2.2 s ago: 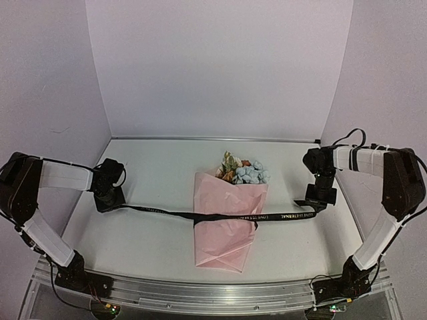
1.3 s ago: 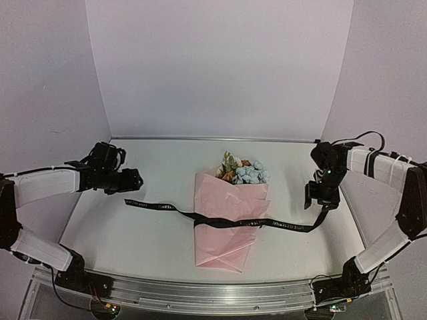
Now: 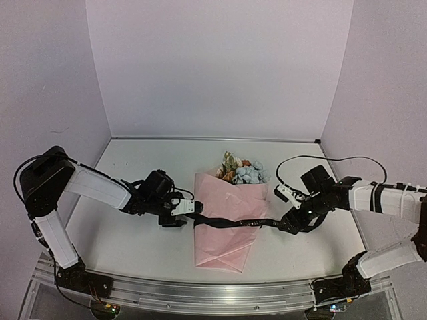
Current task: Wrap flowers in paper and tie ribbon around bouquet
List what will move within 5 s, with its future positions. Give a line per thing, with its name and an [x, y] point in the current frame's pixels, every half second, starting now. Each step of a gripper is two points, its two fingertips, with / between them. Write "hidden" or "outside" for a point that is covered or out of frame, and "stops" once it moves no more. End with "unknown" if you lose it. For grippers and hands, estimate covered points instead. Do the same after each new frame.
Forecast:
flower bouquet in pink paper: [230, 211] [230, 211] [229, 211] [229, 211] [229, 211] [229, 211] [229, 211] [231, 210] [232, 198] [231, 190] [230, 196]
black printed ribbon: [228, 223] [228, 223] [228, 222] [228, 221] [228, 221] [228, 221] [228, 217] [228, 215] [226, 209] [226, 206] [228, 213]
left gripper: [187, 223]/[187, 211] [186, 216]/[187, 213] [186, 216]/[187, 213] [186, 216]/[187, 213] [186, 216]/[187, 213] [186, 216]/[187, 213] [186, 215]/[187, 211] [185, 211]/[187, 208] [159, 204]/[161, 201] [133, 200]/[135, 197] [125, 203]/[129, 199]
right gripper: [278, 225]/[292, 234] [272, 231]/[286, 241] [268, 227]/[279, 238] [263, 223]/[270, 235] [259, 220]/[264, 231] [261, 219]/[265, 226] [265, 212]/[268, 217] [273, 209]/[275, 212] [291, 211]/[293, 214] [307, 215]/[310, 218] [313, 222]/[319, 226]

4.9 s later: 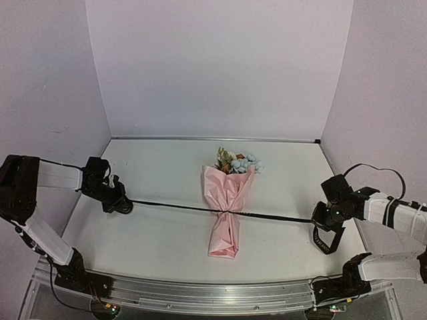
flower bouquet in pink paper: [230, 195] [230, 197] [230, 197] [230, 197] [230, 197] [228, 202] [225, 213] [237, 215] stops
black printed ribbon: [230, 213] [223, 215] [220, 215] [220, 215] [220, 214] [220, 219] [220, 231] [222, 235] stops
left gripper: [127, 204]/[129, 201] [120, 199]/[130, 193] [156, 196]/[159, 187] [191, 209]/[187, 199] [203, 214]/[201, 209] [205, 222]/[206, 218] [199, 232]/[200, 229] [189, 239]/[196, 232] [187, 241]/[190, 232] [190, 245]/[189, 234] [189, 240]/[190, 236]
right gripper: [313, 220]/[316, 223] [313, 226]/[327, 233] [284, 222]/[295, 228] [259, 220]/[269, 228] [252, 216]/[256, 221] [250, 221]/[252, 224] [253, 235]/[255, 238] [268, 240]/[274, 249] [266, 239]/[277, 252] [269, 238]/[281, 251] [274, 235]/[288, 250]

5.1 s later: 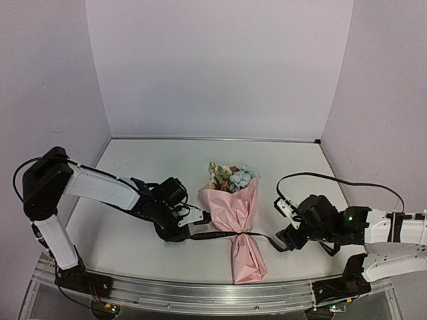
flower bouquet in pink paper: [237, 215] [237, 215] [237, 215] [237, 215] [237, 215] [236, 216] [232, 216] [220, 215] stops
black printed ribbon: [223, 234] [234, 233] [246, 233] [247, 233] [248, 233] [248, 234] [239, 237] [228, 234] [227, 233] [225, 233] [222, 232]
left gripper: [189, 239]/[190, 236] [207, 214]/[208, 211] [237, 212]/[238, 210] [243, 218]/[244, 215] [260, 224]/[262, 221] [270, 234]/[272, 232] [257, 254]/[259, 252] [240, 254]/[242, 251] [246, 248]/[248, 245] [249, 239]/[251, 233] [251, 228]/[252, 217]
right gripper: [276, 235]/[290, 250] [300, 221]/[308, 235] [302, 230]/[322, 235] [309, 229]/[327, 234] [310, 225]/[320, 229] [310, 221]/[314, 224] [306, 215]/[309, 218] [299, 203]/[302, 207] [296, 196]/[298, 200] [287, 194]/[290, 198] [275, 195]/[278, 198]

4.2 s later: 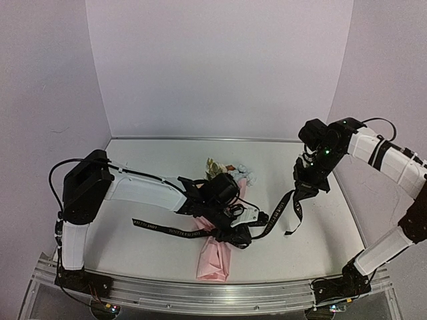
black printed ribbon: [227, 233] [224, 232] [221, 232] [218, 232] [217, 232] [215, 232] [210, 234] [207, 232] stops
left gripper: [248, 245]/[251, 242] [250, 234]/[252, 226] [252, 224]/[253, 211] [254, 213]/[254, 195] [257, 212]/[258, 199] [254, 207]/[255, 204] [234, 217]/[235, 213] [217, 207]/[217, 203] [207, 199]/[208, 196] [203, 196]/[203, 193] [202, 196]/[203, 192]
right gripper: [294, 193]/[297, 197] [282, 194]/[285, 198] [271, 196]/[274, 199] [259, 197]/[262, 199] [257, 201]/[260, 203] [254, 201]/[259, 207] [256, 220]/[257, 232] [244, 231]/[244, 243] [238, 239]/[239, 252] stops

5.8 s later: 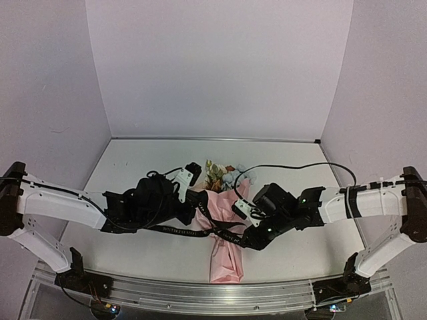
black printed ribbon: [209, 230] [209, 230] [209, 230] [217, 231] [225, 232] stops
left gripper: [203, 197]/[204, 193] [204, 197]/[204, 194] [205, 198]/[206, 195] [230, 214]/[231, 211] [259, 234]/[261, 231] [256, 232]/[258, 229] [234, 216]/[237, 211] [221, 218]/[218, 208] [224, 223]/[219, 211] [226, 223]/[223, 212] [230, 219]/[226, 209]
right gripper: [241, 241]/[242, 245] [239, 241]/[240, 245] [242, 242]/[243, 247] [239, 223]/[242, 229] [236, 204]/[240, 208] [234, 207]/[237, 210] [232, 208]/[235, 211] [229, 205]/[231, 208] [227, 206]/[230, 209] [225, 208]/[228, 211] [224, 210]/[227, 213]

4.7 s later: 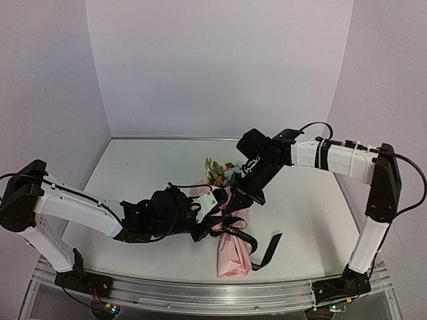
black printed ribbon: [223, 231] [223, 231] [223, 231] [223, 231] [223, 231] [223, 231] [223, 231] [222, 230] [218, 229] [216, 228] [215, 226]
left gripper: [227, 219]/[223, 209] [232, 219]/[228, 209] [231, 216]/[228, 210] [228, 214]/[228, 210] [225, 212]/[226, 209] [223, 210]/[224, 207] [222, 209]/[223, 205] [222, 206]/[222, 202] stops
right gripper: [224, 210]/[227, 213] [224, 210]/[227, 213] [224, 209]/[227, 213] [230, 209]/[236, 214] [239, 211]/[248, 216] [235, 223]/[246, 231] [250, 235]/[260, 248] [248, 236]/[258, 248] [245, 237]/[255, 248] [243, 235]/[251, 244] [238, 228]/[244, 234]

